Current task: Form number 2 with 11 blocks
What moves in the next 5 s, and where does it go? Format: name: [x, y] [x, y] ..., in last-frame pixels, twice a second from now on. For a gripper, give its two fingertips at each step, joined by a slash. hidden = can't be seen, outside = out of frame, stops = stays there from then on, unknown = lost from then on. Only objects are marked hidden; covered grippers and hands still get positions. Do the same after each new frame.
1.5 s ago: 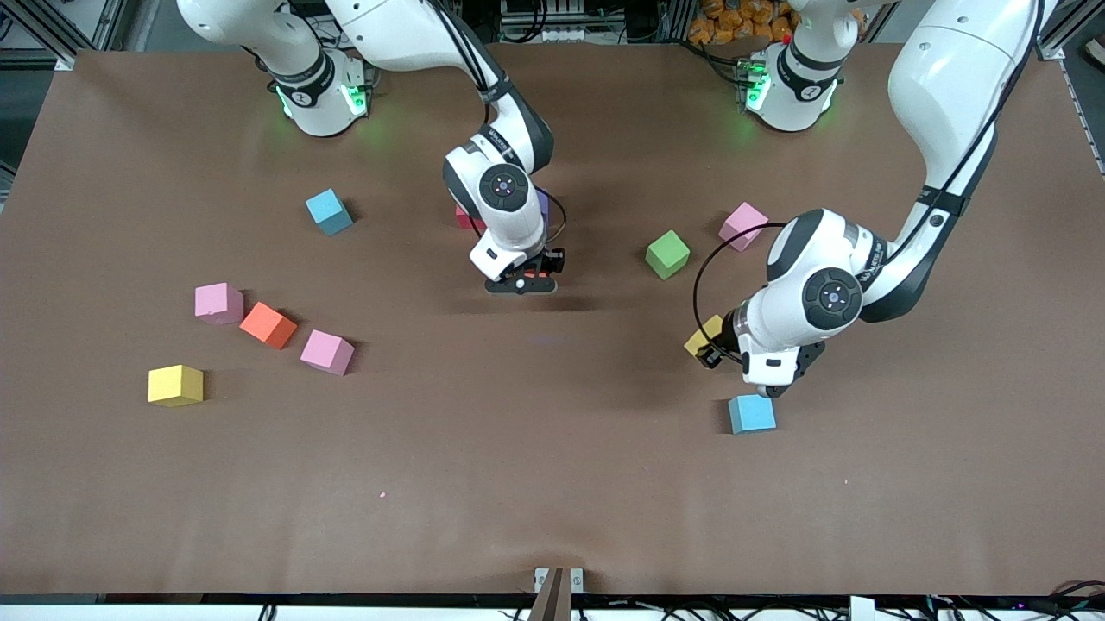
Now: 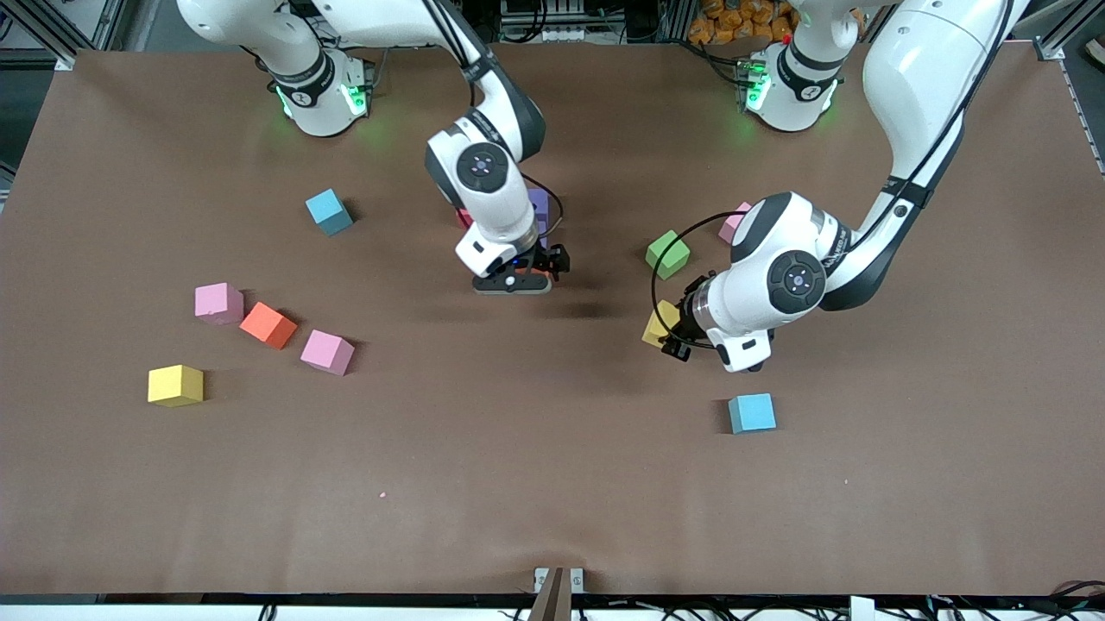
yellow block: [665, 324] [614, 309] [563, 293] [516, 277] [491, 263] [489, 260] [491, 260] [495, 262] stops
pink block: [326, 352] [326, 352] [326, 352] [326, 352] [326, 352] [326, 352] [326, 352] [326, 352] [327, 354] [331, 359] [358, 353]
robot's left gripper: [663, 341]/[673, 313] [622, 325]/[629, 296] [558, 296]/[561, 267] [515, 289]/[515, 261] [492, 273]/[490, 246] [491, 270]/[488, 245] [491, 270]/[491, 244] [497, 276]/[497, 251] [499, 277]/[499, 251] [496, 284]/[497, 243] [509, 292]/[509, 248]
robot's right gripper: [509, 279]/[555, 278] [421, 315]/[469, 309] [322, 354]/[367, 331] [294, 362]/[328, 326] [291, 370]/[317, 329] [303, 375]/[325, 333] [307, 375]/[328, 333] [314, 374]/[333, 333] [325, 369]/[336, 343] [324, 378]/[335, 351] [350, 376]/[359, 347]

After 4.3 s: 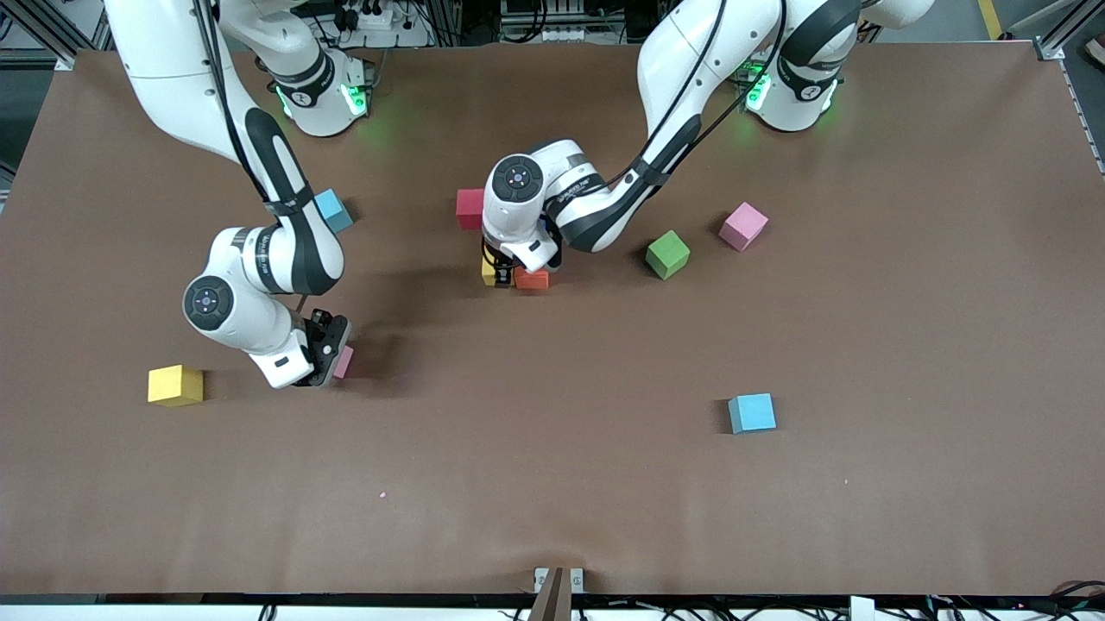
pink block: [328, 355] [334, 362] [384, 344] [424, 323] [449, 300] [456, 285] [462, 275] [465, 269] stops
robot's left gripper: [499, 279]/[499, 249] [493, 283]/[494, 241] [548, 321]/[547, 274] [643, 376]/[645, 326] [698, 401]/[709, 352] [721, 404]/[745, 361] [737, 406]/[767, 369] [739, 401]/[775, 370] [746, 400]/[789, 378] [749, 408]/[793, 390] [740, 424]/[782, 406]
robot's right gripper: [325, 371]/[336, 345] [330, 380]/[341, 352] [377, 362]/[384, 334] [438, 333]/[442, 306] [446, 313]/[450, 287] [453, 299]/[456, 272] [455, 289]/[457, 262] [463, 282]/[466, 256] stops

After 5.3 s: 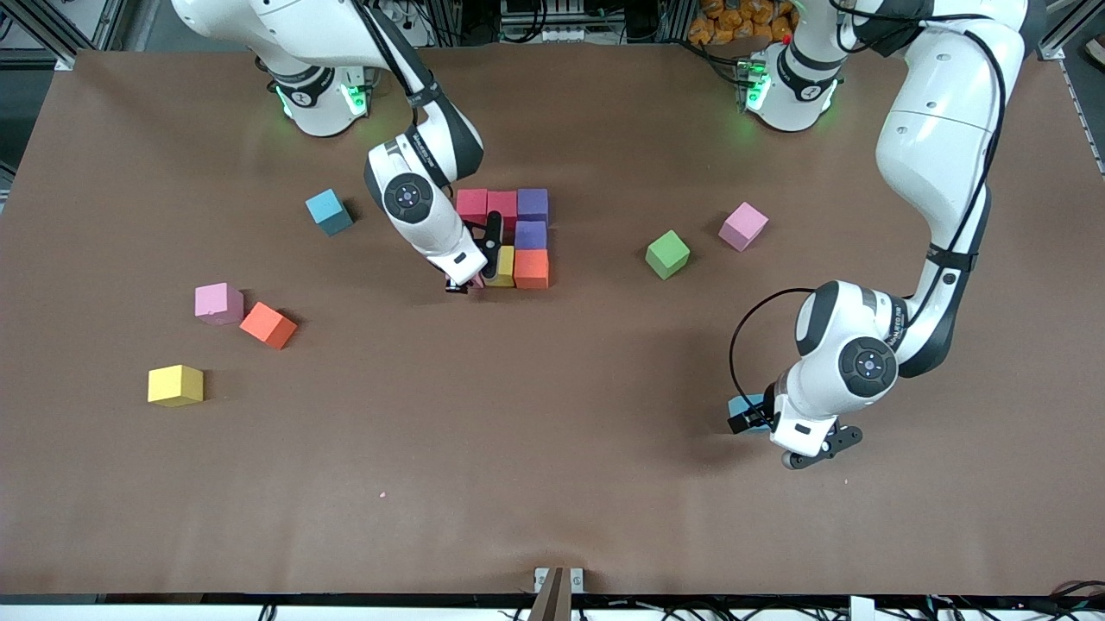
light blue block: [751, 412] [751, 412] [751, 412] [751, 412] [751, 413] [747, 415] [670, 396] [589, 351] [532, 319] [510, 315] [503, 319]
robot's left gripper: [738, 426]/[780, 407] [733, 425]/[774, 406] [732, 424]/[775, 407] [733, 424]/[777, 409] [736, 424]/[775, 410] [738, 424]/[764, 414] [660, 402]/[688, 391] [574, 354]/[601, 348] [509, 308]/[536, 305] [496, 316]/[523, 314] [489, 319]/[516, 317]
robot's right gripper: [468, 284]/[470, 258] [471, 286]/[477, 246] [471, 286]/[477, 246] [470, 281]/[476, 239] [474, 282]/[480, 238] [392, 318]/[401, 273] [317, 342]/[328, 297] [251, 353]/[268, 309] [233, 340]/[254, 298] [241, 341]/[262, 300] [256, 341]/[275, 300]

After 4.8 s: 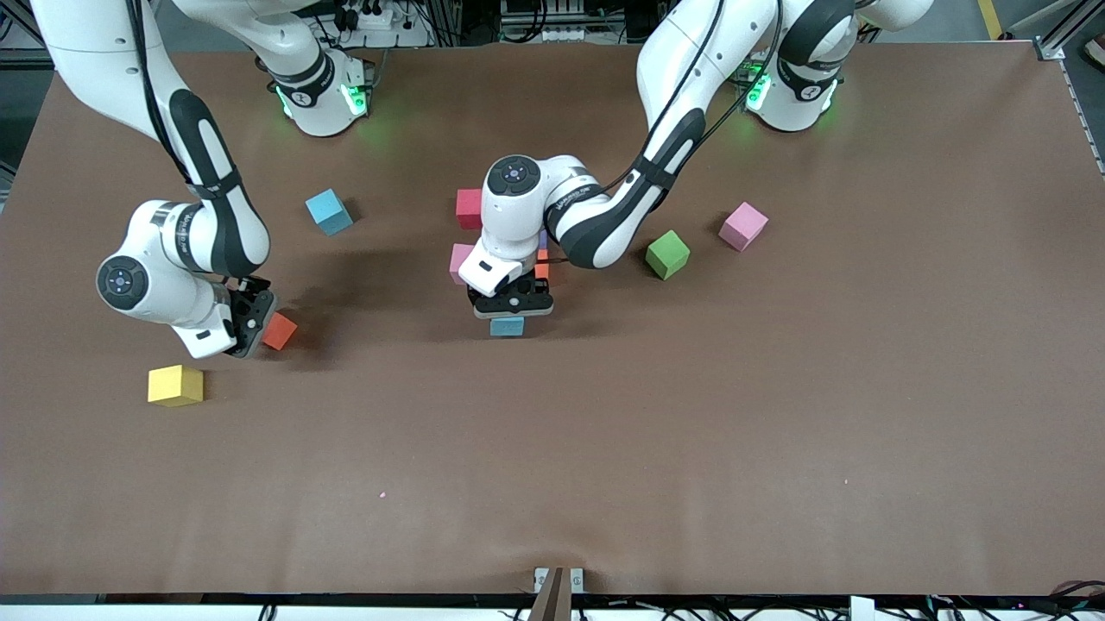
light blue block: [506, 317] [519, 333] [595, 367] [708, 385] [765, 356] [811, 343] [857, 330] [892, 321] [889, 321] [848, 320] [796, 322]
orange block: [268, 324] [269, 323] [279, 320] [306, 315] [356, 305] [394, 304] [433, 303] [461, 302] stops
robot's left gripper: [492, 317]/[519, 315] [488, 323]/[515, 320] [589, 388]/[614, 374] [708, 403]/[727, 379] [774, 373]/[791, 348] [868, 344]/[885, 317] [880, 340]/[899, 314] [890, 341]/[909, 315] [890, 341]/[909, 315] [854, 340]/[876, 317] [770, 333]/[795, 315]
robot's right gripper: [248, 340]/[268, 300] [262, 341]/[280, 304] [268, 336]/[279, 312] [298, 326]/[311, 302] [363, 304]/[385, 288] [412, 287]/[438, 284] [442, 292]/[468, 292] [450, 299]/[476, 300] stops

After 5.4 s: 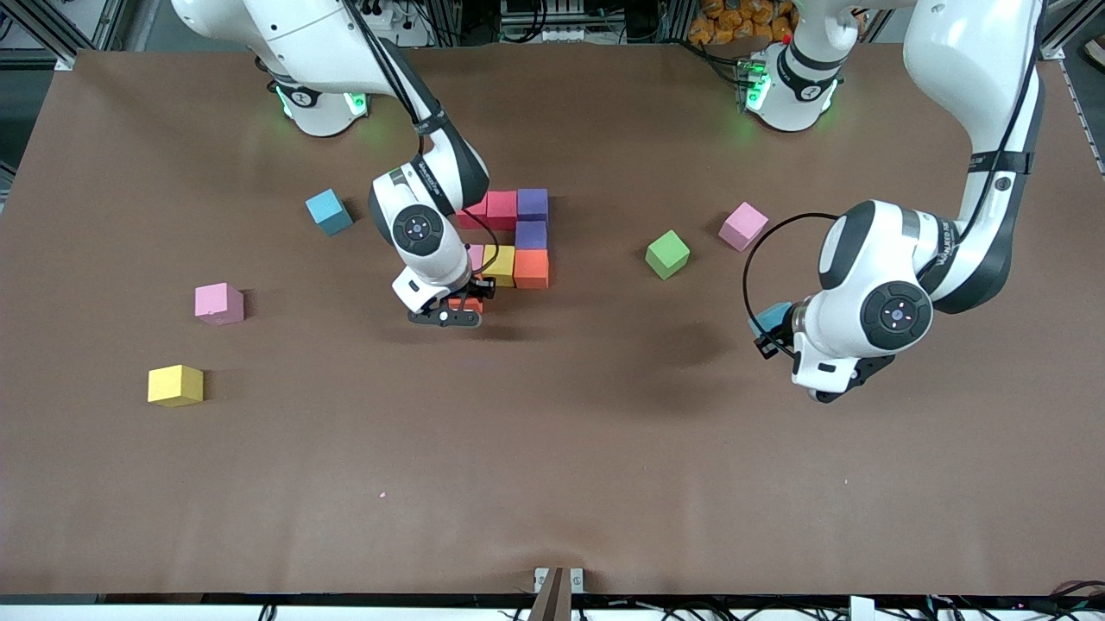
light blue block: [777, 326] [787, 331] [787, 331] [792, 332] [803, 335] [812, 338] [809, 338] stops
robot's left gripper: [766, 339]/[791, 322] [778, 343]/[803, 327] [777, 343]/[803, 327] [780, 344]/[805, 328] [786, 345]/[812, 330] [804, 348]/[830, 333] [801, 347]/[827, 333] [796, 348]/[822, 334] stops
robot's right gripper: [454, 297]/[479, 298] [453, 298]/[481, 299] [448, 300]/[491, 301] [430, 298]/[477, 297] [347, 305]/[396, 294] [236, 325]/[282, 301] [172, 329]/[205, 290] [201, 319]/[215, 275] [212, 324]/[216, 281] stops

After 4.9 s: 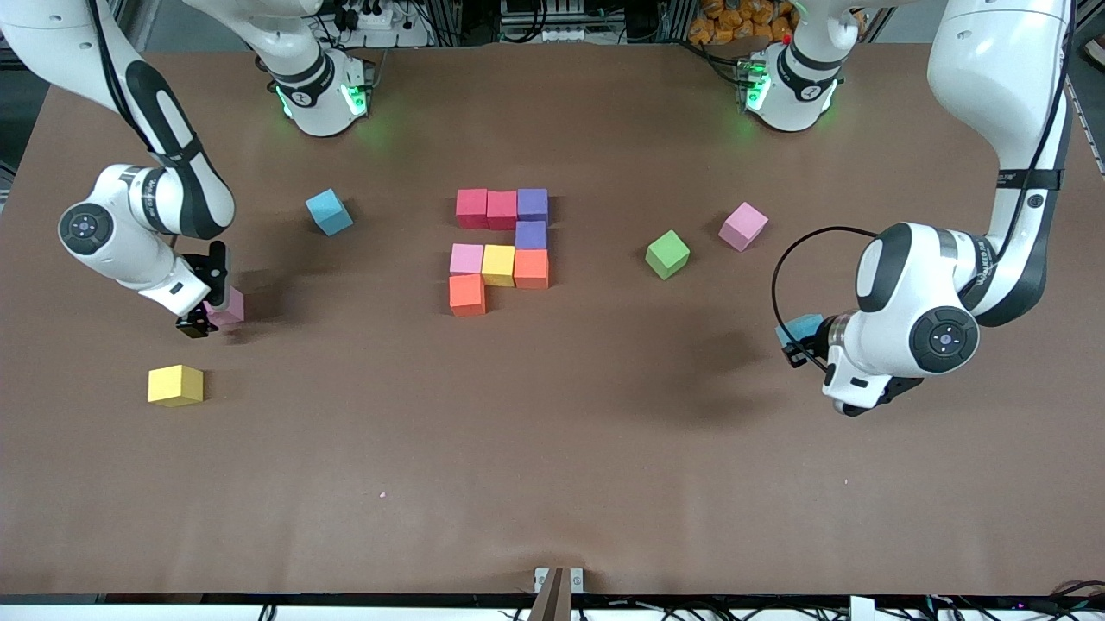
pink block: [219, 304] [219, 315] [246, 331] [317, 336] [391, 334] [460, 336] [470, 341] [464, 342] [464, 338] stops
robot's right gripper: [211, 328]/[213, 287] [217, 328]/[218, 301] [230, 350]/[235, 322] [303, 350]/[320, 325] [370, 345]/[396, 326] [447, 342]/[474, 332] [457, 338]/[485, 334] [448, 335]/[476, 334] [450, 331]/[477, 330] stops

